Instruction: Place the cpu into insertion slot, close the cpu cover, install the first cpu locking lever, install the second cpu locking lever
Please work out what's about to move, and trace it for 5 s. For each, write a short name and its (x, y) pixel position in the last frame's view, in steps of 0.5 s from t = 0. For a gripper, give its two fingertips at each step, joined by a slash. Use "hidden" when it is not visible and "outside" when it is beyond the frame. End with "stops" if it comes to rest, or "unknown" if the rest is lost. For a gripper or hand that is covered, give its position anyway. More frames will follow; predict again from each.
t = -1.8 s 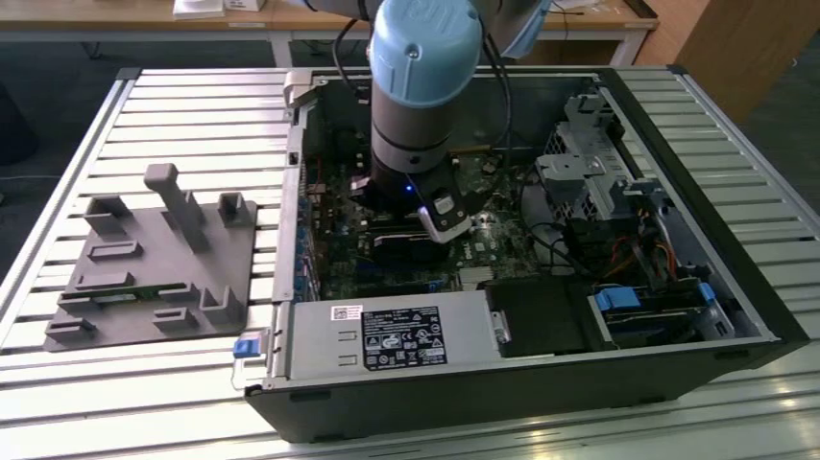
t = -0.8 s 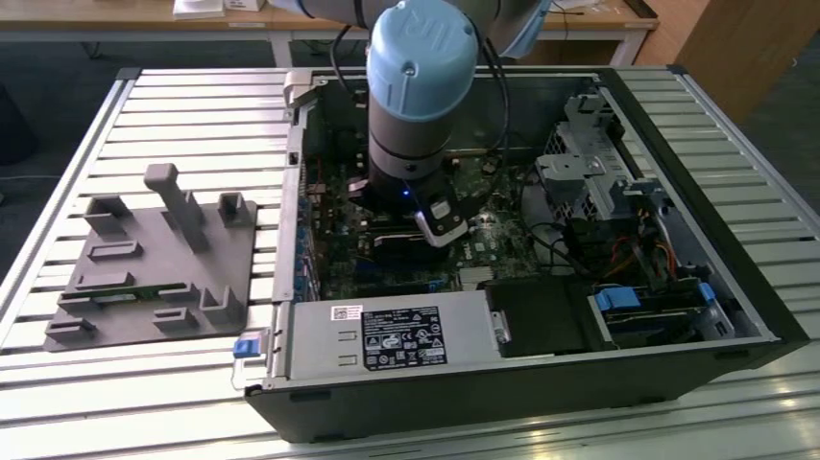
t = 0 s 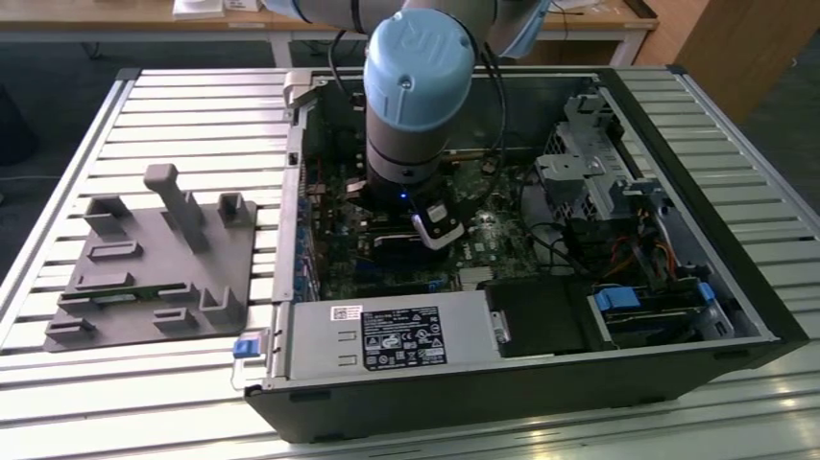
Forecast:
gripper: (394, 222)/(393, 222) (394, 219)/(394, 219) (394, 212)/(393, 212) (394, 213)/(393, 213) (394, 214)/(394, 214) (394, 216)/(394, 216) (394, 217)/(394, 217) (394, 217)/(394, 217) (394, 211)/(394, 211) (394, 203)/(394, 203) (395, 194)/(394, 194)

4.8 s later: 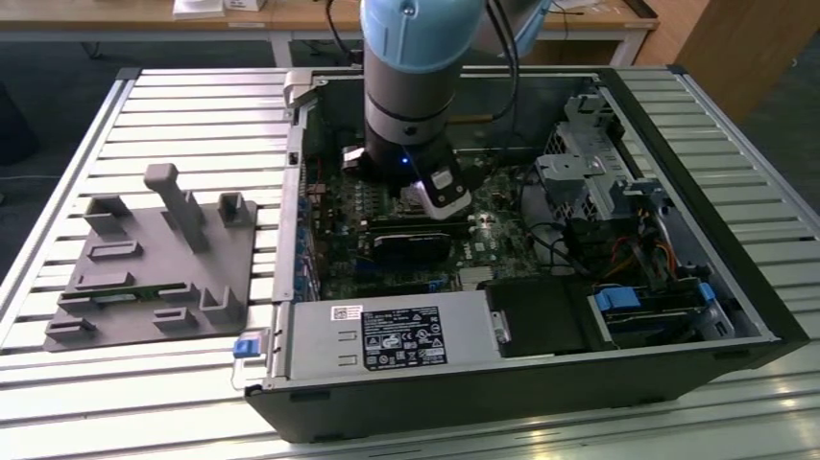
gripper: (395, 197)/(394, 197) (395, 191)/(394, 191) (400, 190)/(399, 190) (409, 190)/(408, 190) (416, 190)/(416, 190) (417, 195)/(417, 195) (418, 200)/(418, 200) (412, 206)/(412, 206) (407, 210)/(407, 210) stops

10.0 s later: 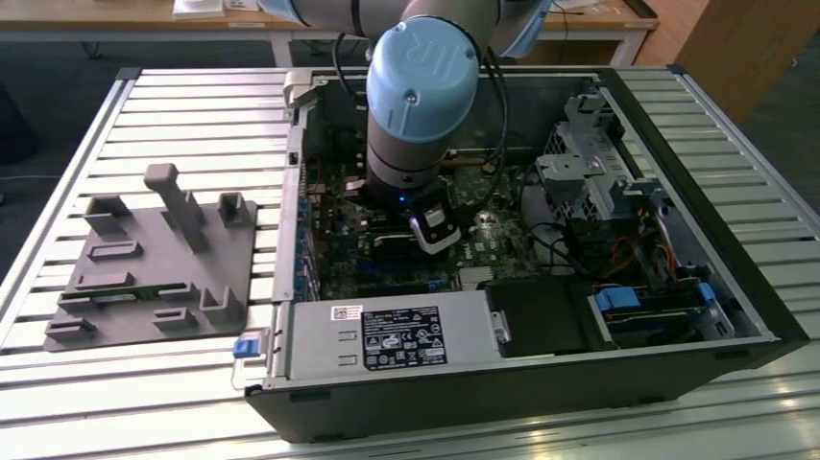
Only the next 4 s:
gripper: (392, 218)/(392, 218) (392, 219)/(392, 219) (393, 221)/(392, 221) (393, 221)/(392, 221) (393, 220)/(392, 220) (393, 218)/(392, 218) (393, 213)/(392, 213) (393, 207)/(392, 207) (393, 199)/(392, 199)

